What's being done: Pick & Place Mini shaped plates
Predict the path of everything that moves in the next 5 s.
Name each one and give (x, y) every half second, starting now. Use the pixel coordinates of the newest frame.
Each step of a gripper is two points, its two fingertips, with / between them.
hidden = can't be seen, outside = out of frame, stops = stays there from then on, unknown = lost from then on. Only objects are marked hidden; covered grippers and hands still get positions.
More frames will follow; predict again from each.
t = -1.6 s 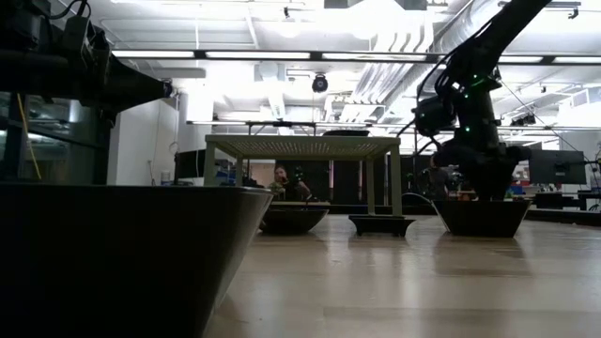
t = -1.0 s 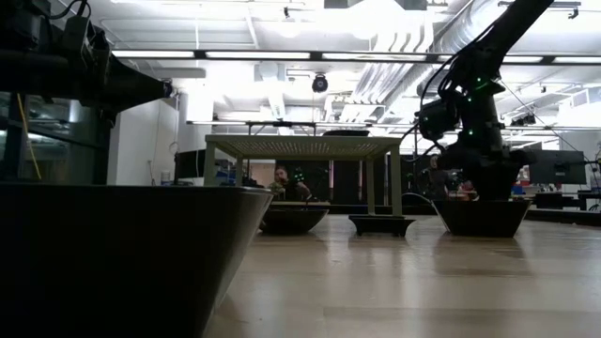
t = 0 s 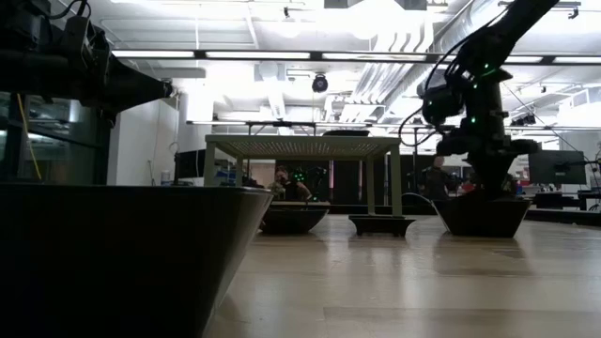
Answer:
small black deep dish: (473, 202) (446, 151) (418, 100) (352, 84) (306, 80) (284, 96) (288, 114) (291, 121) (293, 127) stops
robot's right gripper: (495, 194)/(496, 194) (480, 151)/(480, 151) (431, 92)/(431, 92) (364, 82)/(364, 82) (322, 81)/(322, 81) (303, 97)/(303, 97) (311, 116)/(311, 116) (307, 122)/(307, 122) (311, 125)/(311, 125) stops

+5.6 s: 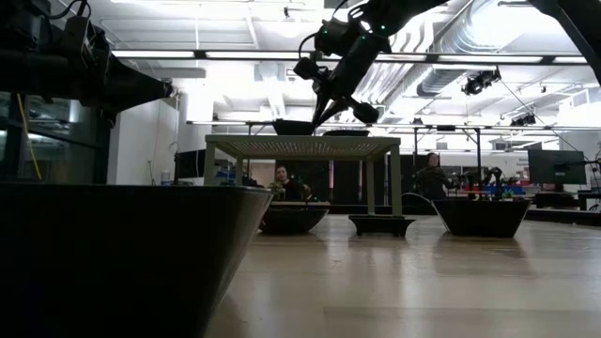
robot's right gripper: (313, 126)/(313, 126) (313, 126)/(313, 126) (314, 126)/(314, 127) (309, 123)/(319, 130) (325, 104)/(335, 112) (388, 102)/(400, 108) (468, 147)/(483, 153) (504, 196)/(523, 202) (507, 214)/(528, 221) (504, 221)/(525, 227) (510, 223)/(517, 225)

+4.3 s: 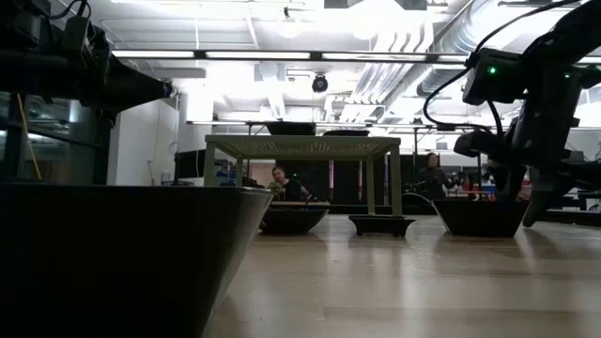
small black flat square plate: hidden hidden hidden hidden (477, 177) (448, 139) (422, 93) (397, 65) (370, 51) (342, 37) (315, 28)
robot's left gripper: (164, 97)/(163, 91) (164, 98)/(163, 91) (164, 97)/(163, 91) (164, 98)/(163, 91) (164, 99)/(164, 93) (164, 99)/(164, 92) (163, 101)/(164, 91) (165, 88)/(165, 66) (183, 38)/(182, 8) (242, 39)/(253, 22) (266, 38)/(279, 22)
robot's right gripper: (503, 220)/(525, 226) (507, 222)/(520, 226) (513, 223)/(514, 224) (503, 209)/(503, 209) (491, 177)/(491, 177) (462, 145)/(462, 145) (428, 97)/(428, 97) (417, 60)/(417, 60) (384, 42)/(384, 42) (351, 36)/(351, 36) (326, 27)/(326, 27)

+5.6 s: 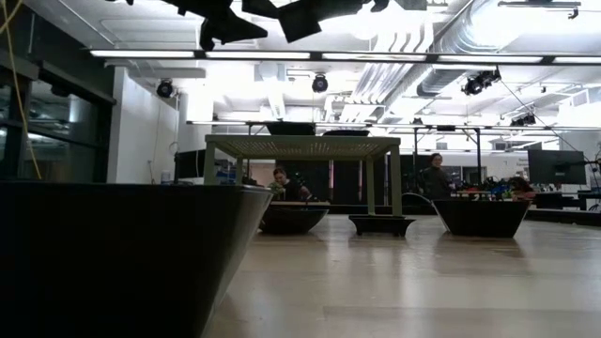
robot's left gripper: (267, 33)/(280, 17) (269, 35)/(282, 18) (269, 42)/(283, 25) (273, 37)/(281, 27) (273, 37)/(282, 26) (272, 37)/(281, 27) (272, 37)/(280, 27) (277, 32)/(277, 32) stops

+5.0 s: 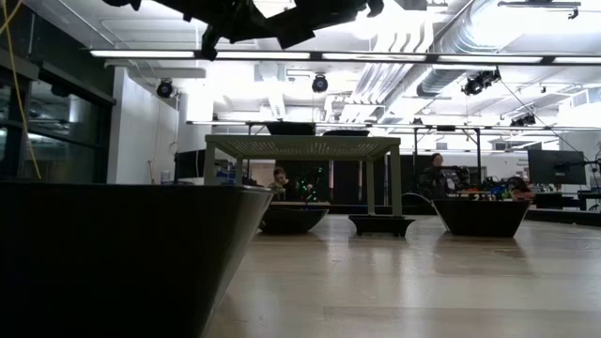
small black flat square plate: (292, 28) (266, 45) (249, 81) (239, 106) (239, 115) (239, 123) (239, 130) (242, 134) stops
robot's left gripper: (275, 34)/(275, 34) (251, 49)/(251, 49) (231, 93)/(231, 93) (221, 107)/(221, 107) (226, 110)/(226, 110) (222, 121)/(222, 121) (224, 126)/(224, 126) (226, 131)/(226, 131) (229, 132)/(229, 132) stops
robot's right gripper: (303, 28)/(312, 27) (323, 26)/(337, 24) (352, 25)/(363, 27) (357, 30)/(367, 32) stops

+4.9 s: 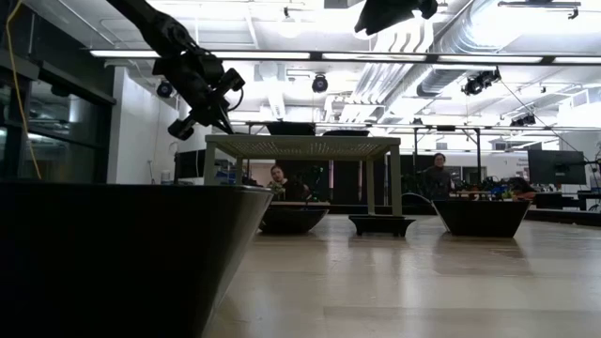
robot's left gripper: (231, 133)/(231, 132) (227, 138)/(233, 132) (230, 133)/(235, 128) (227, 107)/(232, 102) (216, 72)/(221, 66) (224, 67)/(228, 61) (222, 70)/(225, 61) (213, 46)/(214, 35) (213, 46)/(213, 35) (211, 45)/(211, 34) (210, 43)/(210, 31)
robot's right gripper: (356, 31)/(366, 34) (356, 31)/(366, 34) (363, 34)/(372, 38) (372, 46)/(381, 50) (395, 56)/(404, 60) (457, 57)/(467, 64) (479, 59)/(486, 68) (507, 115)/(520, 123) (503, 169)/(529, 180) (514, 190)/(543, 200) (501, 213)/(532, 224)

